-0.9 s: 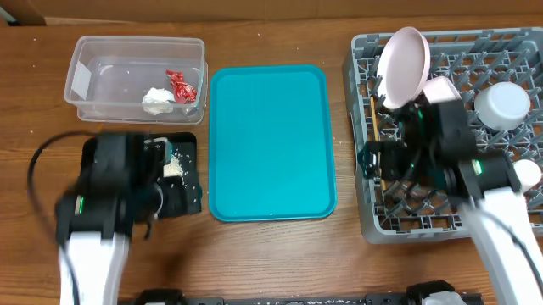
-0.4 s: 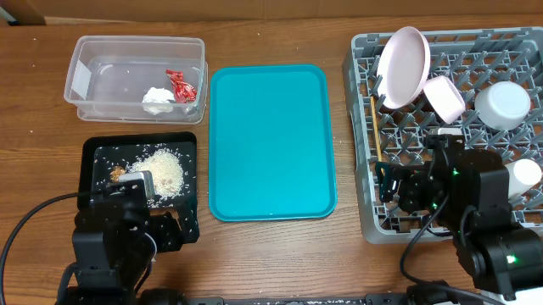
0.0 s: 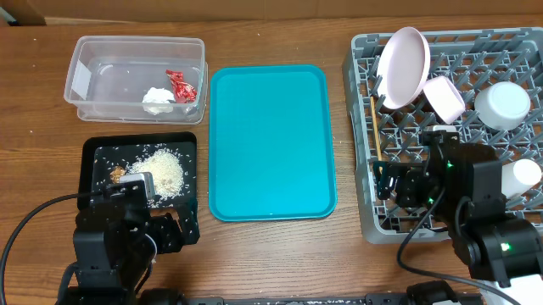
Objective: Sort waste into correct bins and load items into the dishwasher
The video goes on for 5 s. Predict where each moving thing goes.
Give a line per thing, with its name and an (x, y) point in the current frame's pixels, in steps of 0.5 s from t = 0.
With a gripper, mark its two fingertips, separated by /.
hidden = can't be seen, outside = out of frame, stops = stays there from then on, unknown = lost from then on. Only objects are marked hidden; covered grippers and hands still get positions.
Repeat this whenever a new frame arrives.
robot's left gripper: (147, 207)/(193, 199) (147, 207)/(193, 199) (147, 207)/(194, 200) (147, 207)/(194, 200) (147, 207)/(194, 200) (147, 207)/(194, 200) (147, 207)/(194, 200) (140, 204)/(187, 197) (153, 182)/(196, 180) stops
robot's right gripper: (376, 165)/(420, 166) (374, 160)/(418, 160) (380, 175)/(423, 170) (391, 169)/(435, 164) (384, 174)/(430, 168) stops

